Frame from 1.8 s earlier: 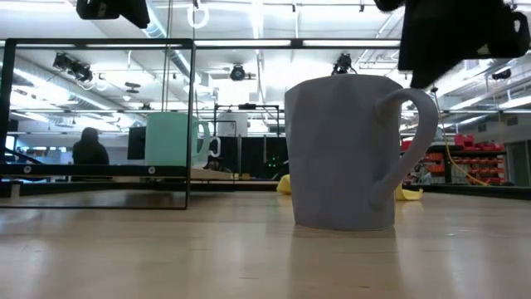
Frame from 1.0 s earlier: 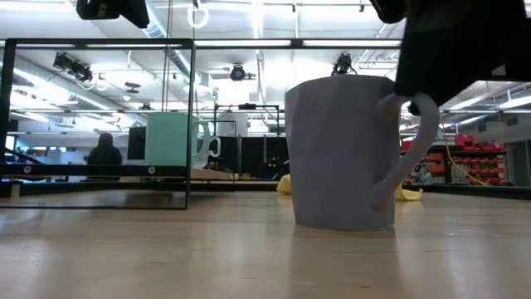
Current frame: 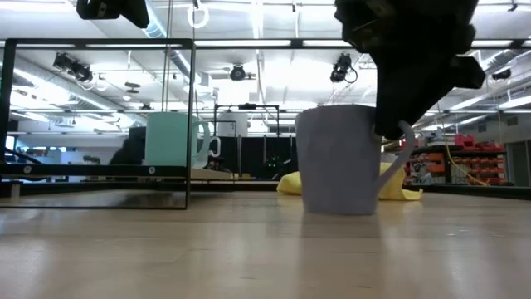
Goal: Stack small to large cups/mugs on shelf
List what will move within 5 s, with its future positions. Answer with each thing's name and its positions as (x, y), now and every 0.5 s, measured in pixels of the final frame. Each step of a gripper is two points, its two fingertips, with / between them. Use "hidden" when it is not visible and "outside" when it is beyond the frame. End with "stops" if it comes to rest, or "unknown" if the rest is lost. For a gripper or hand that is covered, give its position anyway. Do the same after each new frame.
gray faceted mug: (347, 159) (355, 152) (365, 154) (377, 162) (377, 162) (377, 162) (377, 162) (377, 162) (378, 163) (360, 164) (360, 164)
robot's left gripper: (144, 28)/(145, 25) (145, 29)/(147, 26) (145, 29)/(147, 26) (146, 28)/(147, 26) (146, 28)/(147, 26) (145, 31)/(146, 28) (144, 31)/(146, 28) (173, 18)/(174, 15) (182, 16)/(183, 14) (181, 17)/(182, 14) (234, 1)/outside
robot's right gripper: (384, 139)/(392, 142) (379, 118)/(386, 121) (395, 127)/(402, 128) (412, 127)/(423, 129) (436, 76)/(451, 81) (395, 104)/(409, 107) (414, 87)/(430, 92) (425, 103)/(431, 105) (433, 148)/(434, 148) (400, 139)/(401, 139) (395, 79)/(397, 80)

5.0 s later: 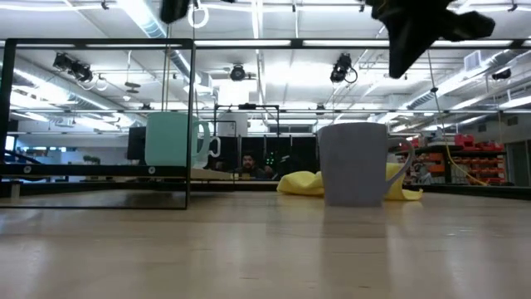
gray faceted mug: (360, 164) (360, 164) (360, 164) (355, 164) (330, 164) (310, 164) (305, 164) stops
robot's left gripper: (234, 1)/outside (289, 50)/(289, 49) (291, 68)/(292, 67) (260, 71)/(261, 70) (225, 71)/(226, 70) (224, 70)/(226, 69) (251, 43)/(252, 41) (264, 80)/(265, 79) (266, 88)/(268, 86) (266, 114)/(271, 110) (262, 119)/(268, 114)
robot's right gripper: (395, 79)/(397, 80) (414, 72)/(421, 74) (388, 108)/(394, 109) (396, 128)/(400, 128) (373, 145)/(376, 146) (325, 135)/(326, 135) (334, 79)/(335, 80) (459, 65)/(460, 66) (497, 64)/(500, 68) (457, 87)/(463, 91) (398, 136)/(405, 141)

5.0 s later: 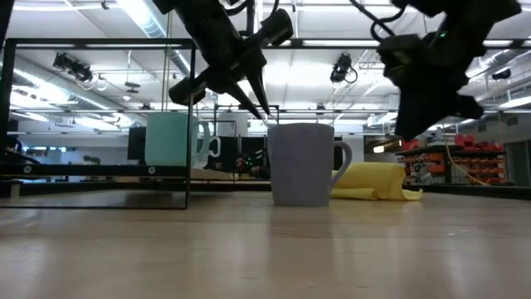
gray faceted mug: (305, 164) (305, 164) (295, 164) (284, 164) (270, 163) (270, 163) (271, 163) (270, 163) (270, 160) (264, 131) (243, 77)
robot's left gripper: (262, 119)/(268, 114) (259, 121)/(266, 117) (257, 122)/(265, 117) (242, 130)/(251, 125) (230, 134)/(238, 131) (233, 133)/(234, 133) (230, 134)/(241, 130) (231, 143)/(241, 139) (233, 147)/(240, 145) (241, 133)/(244, 132) (205, 66)/(207, 65)
robot's right gripper: (398, 136)/(405, 141) (365, 154)/(372, 159) (346, 162)/(354, 168) (325, 141)/(332, 148) (299, 130)/(306, 138) (302, 132)/(309, 140) (322, 149)/(329, 154) (323, 163)/(330, 167) (320, 162)/(327, 167) (323, 153)/(330, 158) (342, 93)/(346, 99)

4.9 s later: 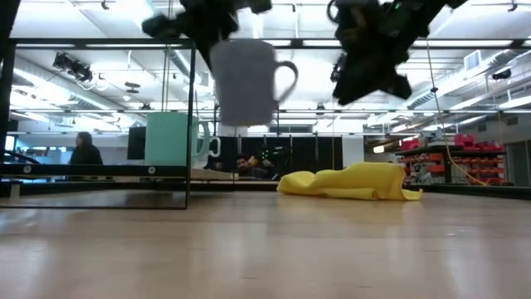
gray faceted mug: (250, 82) (217, 57) (179, 65) (162, 77) (150, 89) (144, 101) (135, 116) (131, 122) stops
robot's left gripper: (217, 77)/(219, 76) (179, 46)/(181, 46) (148, 56)/(150, 56) (127, 75)/(129, 75) (126, 82)/(127, 82) (120, 92)/(121, 91) (115, 105)/(116, 105) (111, 111)/(113, 111) (112, 112)/(115, 111) (110, 113)/(119, 110) (115, 88)/(127, 83)
robot's right gripper: (336, 101)/(341, 107) (349, 87)/(352, 92) (354, 83)/(356, 88) (347, 87)/(350, 91) (346, 88)/(348, 91) (343, 92)/(344, 94) (343, 94)/(345, 96) (343, 94)/(345, 96) (343, 94)/(345, 96) (343, 94)/(345, 96) (309, 76)/(310, 78)

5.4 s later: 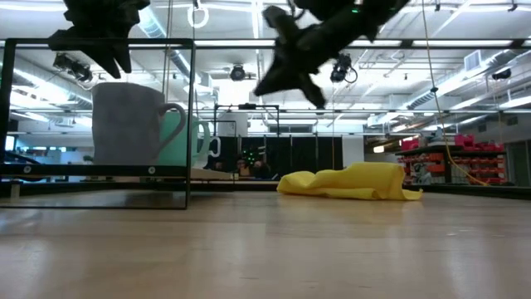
robot's left gripper: (120, 78)/(129, 73) (120, 80)/(127, 76) (126, 79)/(133, 76) (129, 79)/(136, 75) (118, 89)/(125, 87) (125, 106)/(130, 105) (133, 109)/(136, 109) (138, 109)/(141, 108) (138, 108)/(141, 108) (138, 108)/(141, 108) (135, 111)/(138, 111)
robot's right gripper: (257, 94)/(257, 95) (212, 114)/(212, 114) (216, 138)/(216, 138) (212, 142)/(212, 142) (203, 127)/(203, 127) (198, 122)/(198, 122) (197, 121)/(197, 121) (202, 132)/(202, 132) (204, 130)/(204, 130) (208, 131)/(208, 131) (226, 122)/(226, 122)

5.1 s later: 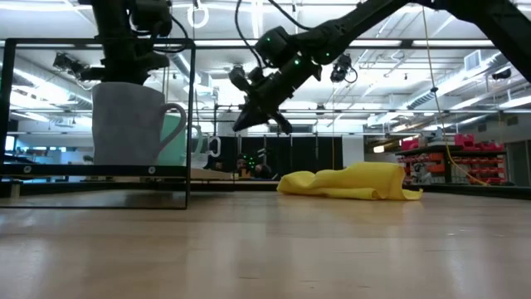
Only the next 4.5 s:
small white mug: (196, 149) (196, 149) (194, 149) (189, 149) (184, 149) stops
robot's left gripper: (135, 112)/(137, 111) (142, 111)/(145, 110) (142, 111)/(145, 110) (143, 110)/(146, 110) (142, 111)/(145, 110) (150, 99)/(152, 98) (161, 39)/(163, 36) (170, 8)/(172, 3) outside outside
robot's right gripper: (233, 127)/(233, 127) (229, 141)/(229, 141) (224, 143)/(224, 143) (203, 139)/(203, 139) (220, 116)/(220, 116) (269, 42)/(270, 42) outside outside outside outside

